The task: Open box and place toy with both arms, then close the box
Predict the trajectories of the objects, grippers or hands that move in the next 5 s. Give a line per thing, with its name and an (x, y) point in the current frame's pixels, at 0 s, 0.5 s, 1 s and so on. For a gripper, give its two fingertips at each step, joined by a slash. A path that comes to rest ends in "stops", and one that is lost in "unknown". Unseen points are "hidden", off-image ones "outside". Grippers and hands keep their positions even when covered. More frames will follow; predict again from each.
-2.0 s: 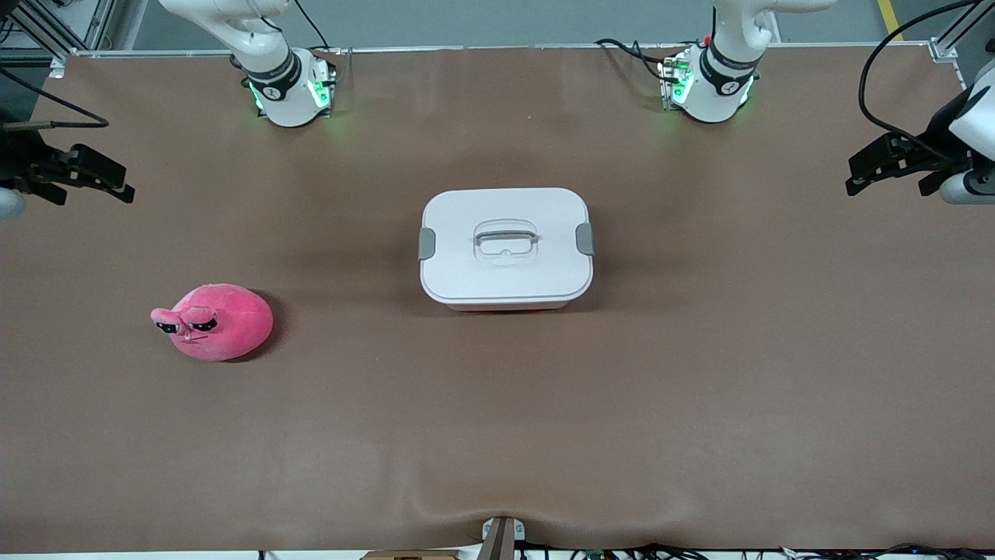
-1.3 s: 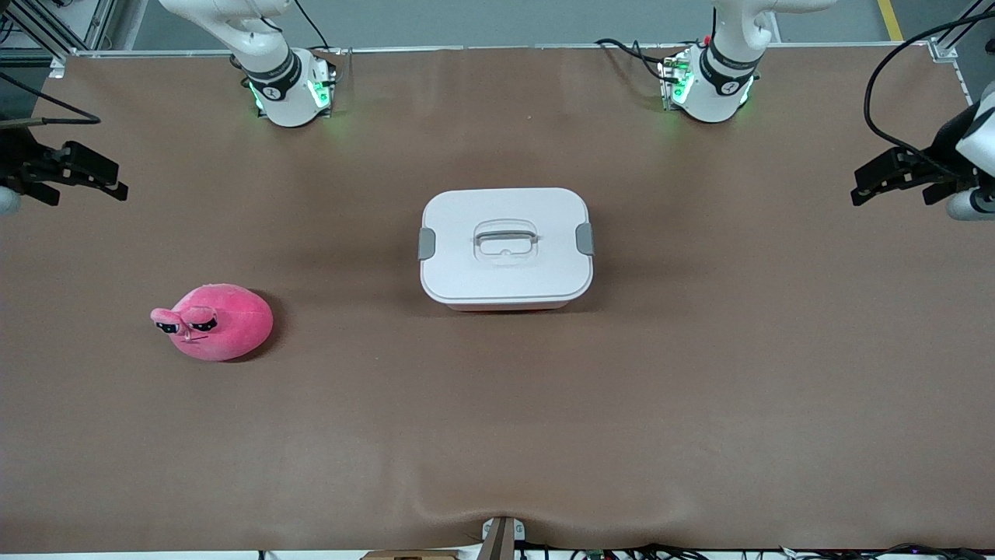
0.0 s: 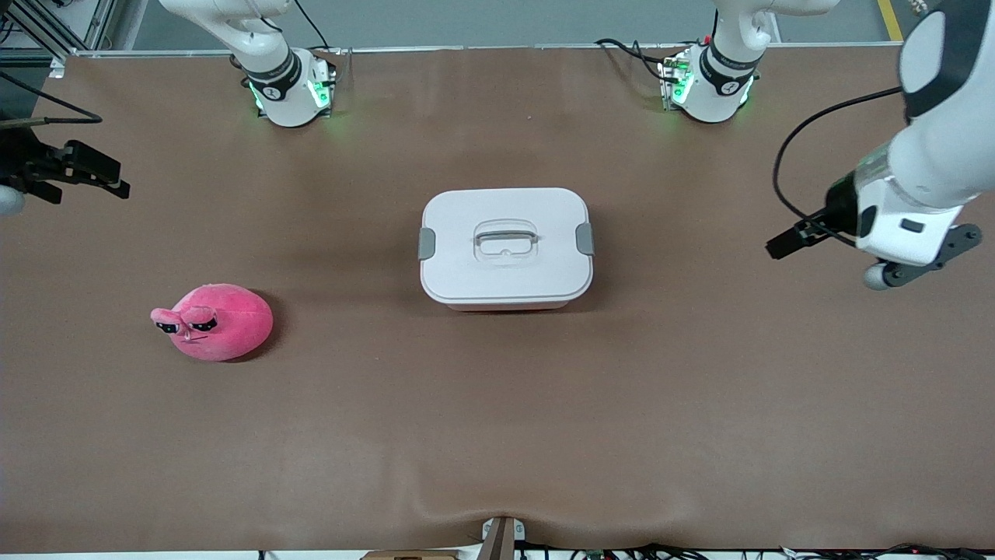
robot's left gripper: (770, 253)/(819, 226) (703, 258)/(743, 221) (661, 258)/(691, 213) (600, 260)/(621, 214) (554, 262)/(564, 214) (535, 254)/(536, 207) (513, 256)/(511, 212) (502, 251)/(501, 216) (502, 239)/(501, 234) (502, 236)/(502, 233) (510, 233)/(509, 230)
robot's right gripper: (65, 198)/(127, 193) (67, 196)/(129, 191) (68, 207)/(127, 204) (125, 260)/(176, 256) (128, 294)/(180, 290) (168, 320)/(218, 314) (174, 318)/(223, 310) (181, 317)/(225, 308) (185, 318)/(222, 311) (196, 319)/(211, 316) (188, 321)/(195, 320)

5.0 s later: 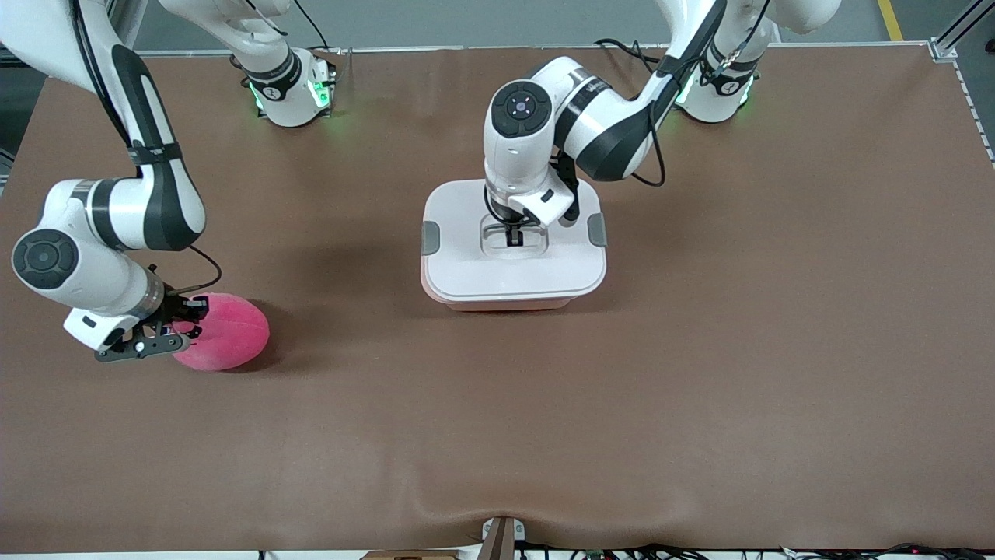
white box lid with grey handle: (513, 240) (553, 254) (602, 273) (653, 292) (698, 307) (712, 311) (712, 311) (712, 311) (711, 311) (690, 303) (651, 290)
pink plush toy: (216, 331) (219, 331) (276, 311) (351, 283) (404, 249) (427, 235) (447, 235) (524, 251) (524, 255) (524, 255) hidden
robot's left gripper: (510, 234)/(510, 230) (548, 249)/(547, 246) (604, 268)/(604, 264) (651, 288)/(650, 285) (702, 304)/(702, 300) (713, 307)/(713, 304) (713, 307)/(713, 304) (714, 307)/(714, 304) (713, 307)/(713, 303) (694, 302)/(695, 298) (651, 289)/(651, 286)
robot's right gripper: (188, 321)/(195, 320) (185, 319)/(192, 316) (230, 299)/(236, 293) (340, 262)/(342, 256) (394, 220)/(394, 215) (435, 208)/(433, 202) (452, 211)/(450, 204) (459, 203)/(453, 170) (394, 229)/(404, 189) (326, 244)/(360, 212) (238, 256)/(294, 231)

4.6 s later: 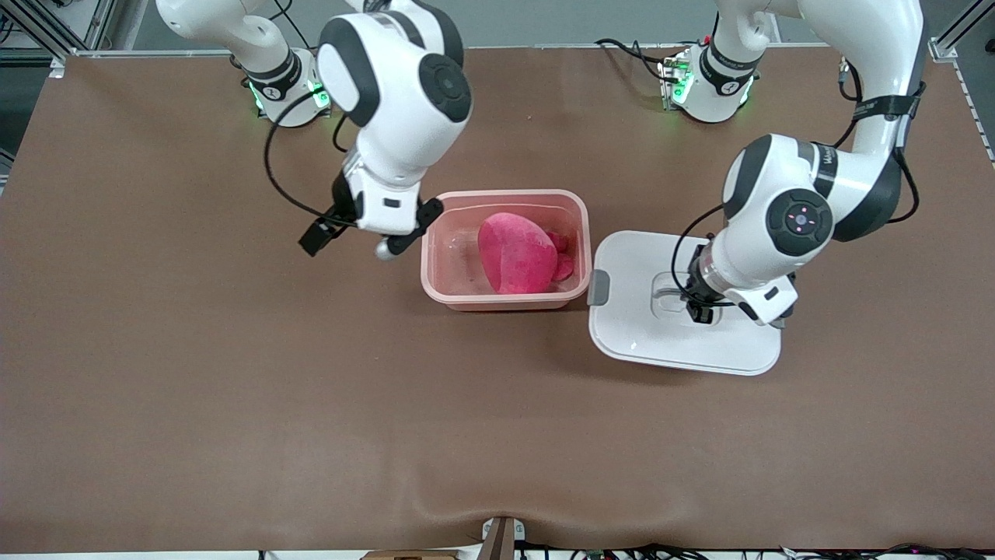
white box lid with grey handle: (686, 302) (643, 288) (601, 274) (562, 261) (539, 252) (521, 247) (510, 247) stops
robot's left gripper: (686, 299)/(686, 295) (643, 287)/(643, 283) (595, 267)/(594, 263) (557, 256)/(556, 252) (531, 245)/(531, 242) (513, 238)/(513, 235) (507, 241)/(506, 238) stops
robot's right gripper: (310, 250)/(347, 218) (216, 257)/(275, 233) (147, 270)/(211, 255) (130, 270)/(187, 262) (121, 266)/(178, 260) (116, 266)/(172, 261) (96, 269)/(152, 267) (85, 265)/(140, 264) (55, 232)/(111, 231) (55, 227)/(113, 222) (50, 219)/(112, 210)

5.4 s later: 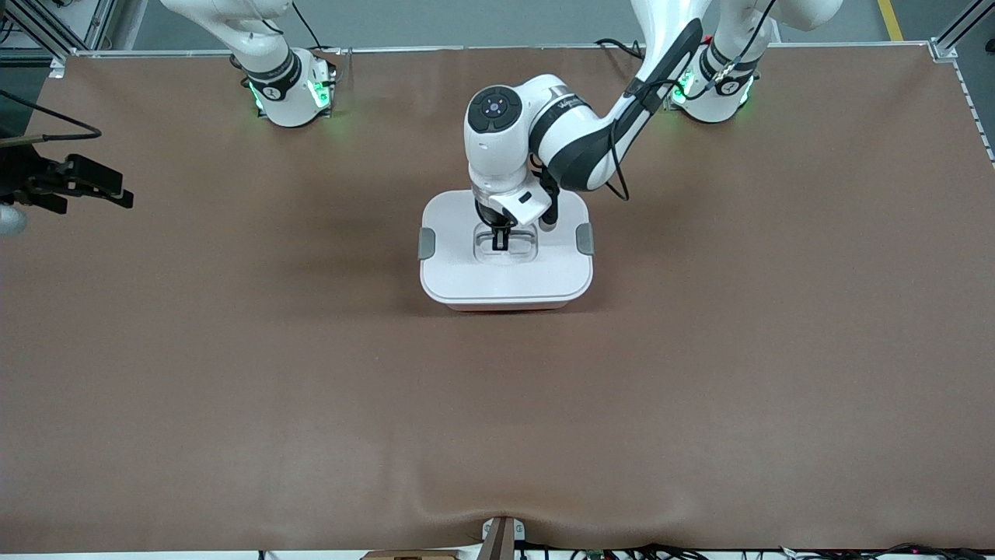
robot's left gripper: (501, 245)/(501, 238) (498, 261)/(500, 225) (540, 278)/(546, 235) (596, 295)/(608, 249) (654, 313)/(674, 267) (717, 328)/(747, 288) (774, 319)/(817, 288) (832, 263)/(886, 241) (869, 191)/(934, 177) (891, 179)/(961, 174) (894, 176)/(964, 171)
robot's right gripper: (69, 208)/(130, 203) (84, 207)/(145, 200) (83, 196)/(146, 190) (68, 194)/(132, 189) (68, 197)/(129, 196) (76, 194)/(136, 198) stops

